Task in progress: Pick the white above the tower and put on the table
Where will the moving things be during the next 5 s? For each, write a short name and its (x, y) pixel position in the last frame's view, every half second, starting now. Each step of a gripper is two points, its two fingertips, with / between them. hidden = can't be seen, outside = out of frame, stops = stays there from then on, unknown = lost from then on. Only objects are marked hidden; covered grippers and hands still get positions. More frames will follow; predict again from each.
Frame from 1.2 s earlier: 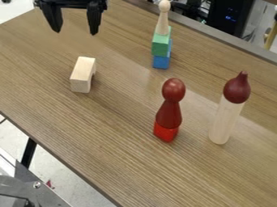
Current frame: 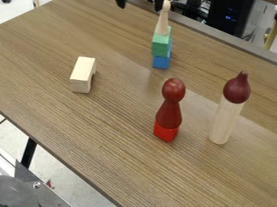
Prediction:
small pale wooden pawn: (163, 19) (163, 18) (163, 18) (163, 18) (165, 21) (176, 32) (200, 54) (214, 71) (211, 82) (209, 86) (209, 86)
black robot gripper: (122, 8)/(158, 11) (134, 11)/(168, 16) (144, 11)/(177, 15) (151, 12)/(177, 16) (155, 14)/(175, 17) (168, 24)/(185, 27) (193, 47)/(210, 52) (208, 64)/(224, 72) (203, 76)/(224, 84) (194, 72)/(226, 82) (186, 48)/(222, 60)

